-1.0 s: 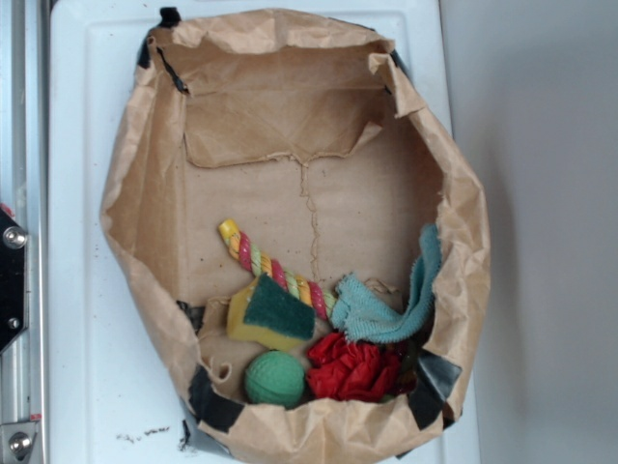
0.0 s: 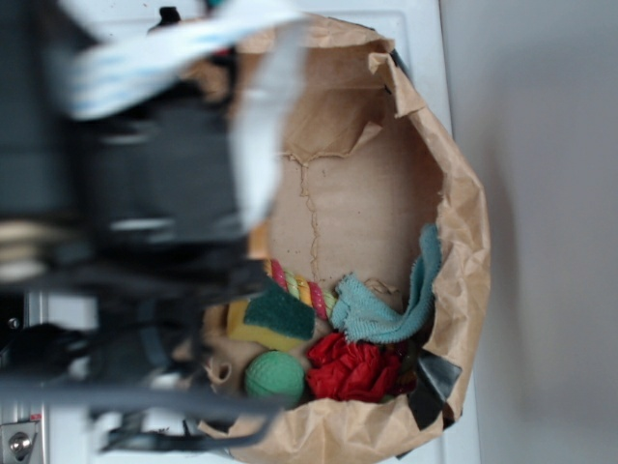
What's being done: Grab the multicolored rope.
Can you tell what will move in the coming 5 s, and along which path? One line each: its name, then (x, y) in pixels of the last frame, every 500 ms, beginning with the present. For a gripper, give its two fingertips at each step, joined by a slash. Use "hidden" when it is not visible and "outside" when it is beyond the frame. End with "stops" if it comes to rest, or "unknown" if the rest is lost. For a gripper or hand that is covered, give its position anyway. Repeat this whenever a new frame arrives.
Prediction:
robot gripper: (145, 280)/(193, 227) (278, 263)/(322, 205) (304, 263)/(348, 205) (300, 216)/(341, 162) (253, 201)/(306, 159) (235, 226)/(288, 188) (228, 244)/(280, 207) (226, 254)/(277, 218) (228, 258)/(279, 222) (223, 280)/(273, 245) (238, 294)/(284, 254)

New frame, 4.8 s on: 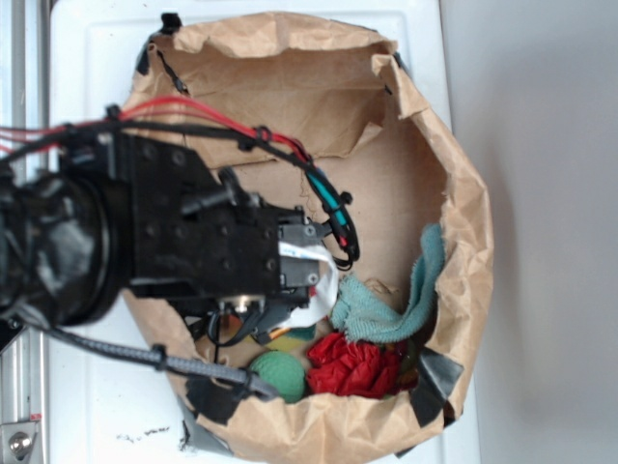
multicolored twisted rope: (311, 296) (311, 296) (311, 298) (311, 299) (312, 298) (313, 295) (317, 290) (331, 277) (341, 267) (323, 231) (298, 202)
yellow and green sponge: (272, 314) (274, 316) (276, 321) (279, 323) (283, 324) (290, 321) (292, 327) (280, 341) (274, 349) (285, 350) (305, 355)
green ball: (276, 379) (272, 377) (277, 378) (279, 378) (275, 375) (265, 370) (263, 387) (255, 398) (252, 405) stops
crumpled red paper: (352, 369) (352, 367) (351, 369) (351, 370) (351, 370) (351, 370) (354, 371) (346, 360) (341, 346) (354, 333) (370, 326)
light blue cloth: (390, 300) (392, 298) (388, 297) (386, 297) (386, 296) (387, 296) (392, 300) (400, 289) (407, 279) (402, 241) (392, 204)
robot gripper: (232, 292)/(280, 253) (246, 296)/(290, 256) (270, 304)/(306, 260) (276, 305)/(308, 263) (281, 300)/(306, 266) (285, 285)/(300, 265) (282, 269)/(297, 248) (286, 248)/(301, 227) (289, 234)/(304, 213) (272, 214)/(282, 189) (250, 201)/(254, 172)

